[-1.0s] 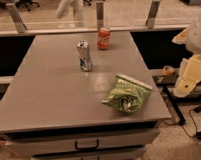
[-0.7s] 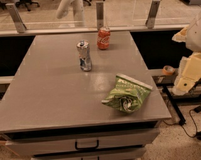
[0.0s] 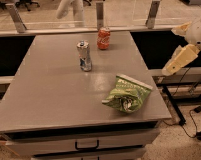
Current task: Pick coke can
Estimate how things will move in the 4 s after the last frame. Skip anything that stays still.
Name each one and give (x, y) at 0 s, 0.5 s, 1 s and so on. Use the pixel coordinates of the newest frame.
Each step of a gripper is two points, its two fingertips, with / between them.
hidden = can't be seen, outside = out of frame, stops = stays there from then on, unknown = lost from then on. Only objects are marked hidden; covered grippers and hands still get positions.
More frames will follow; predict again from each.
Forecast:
red coke can: (104, 38) (104, 38) (104, 38) (104, 38) (104, 38) (103, 38) (103, 38) (102, 34) (103, 24)
robot gripper: (164, 73)/(172, 30) (138, 61)/(150, 32) (128, 58)/(141, 34) (119, 54)/(135, 33) (109, 50)/(126, 30) (101, 45)/(116, 28) (95, 40)/(105, 29) (95, 34)/(101, 27) (96, 24)/(101, 16)

